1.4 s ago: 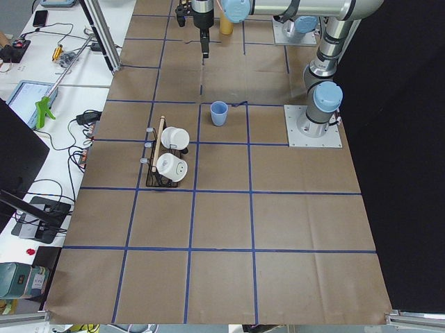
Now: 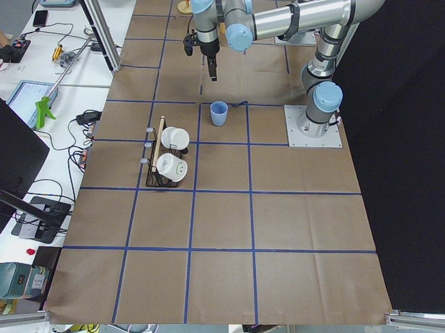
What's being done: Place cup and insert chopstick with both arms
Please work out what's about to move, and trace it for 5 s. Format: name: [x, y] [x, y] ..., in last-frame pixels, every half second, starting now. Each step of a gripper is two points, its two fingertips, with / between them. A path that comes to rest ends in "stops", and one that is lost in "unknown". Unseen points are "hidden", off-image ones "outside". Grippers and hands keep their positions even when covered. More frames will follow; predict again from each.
light blue cup: [219, 114] [219, 114] [219, 113] [219, 112] [217, 106] [210, 89] [203, 71] [199, 58] [201, 60] stops
right gripper: [214, 81]/[213, 76] [219, 98]/[218, 93] [222, 109]/[221, 104] [220, 106]/[220, 103] [217, 99]/[217, 97] [210, 82]/[210, 79] [203, 64]/[203, 62] [199, 51]/[199, 48] [201, 54]/[201, 50] [201, 53]/[200, 48] [198, 49]/[197, 44]

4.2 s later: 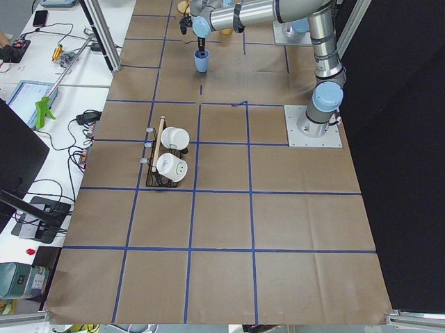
pink chopstick: hidden hidden hidden hidden [191, 34] [193, 41] [195, 47] stops
right gripper: [202, 56]/[202, 51] [199, 51]/[199, 47] [196, 47]/[196, 42] [199, 50]/[199, 46] [203, 54]/[203, 49] stops
left gripper: outside outside outside outside [179, 22]/[180, 20] [181, 31]/[182, 27] [182, 37]/[183, 33] outside outside outside outside

